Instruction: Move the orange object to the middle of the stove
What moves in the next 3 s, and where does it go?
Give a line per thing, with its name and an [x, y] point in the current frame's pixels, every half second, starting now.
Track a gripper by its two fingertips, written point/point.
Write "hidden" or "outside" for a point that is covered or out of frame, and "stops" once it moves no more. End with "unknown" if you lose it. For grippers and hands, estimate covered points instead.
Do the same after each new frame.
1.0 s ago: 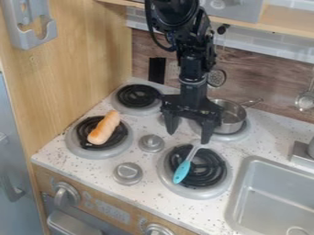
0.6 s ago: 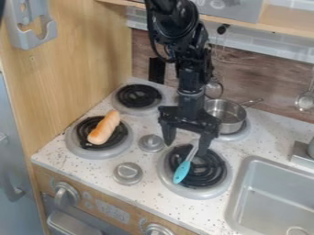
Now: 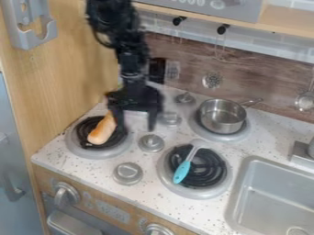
orange toy bread roll: [104, 128] [105, 128] [111, 128] [117, 127] [155, 112] [173, 121] [176, 130]
black robot gripper: [121, 130]/[151, 131] [99, 121]/[128, 123] [101, 129]/[126, 133] [106, 131]/[129, 135] [144, 116]/[166, 118] [162, 126]/[184, 130] [164, 135]/[186, 141]

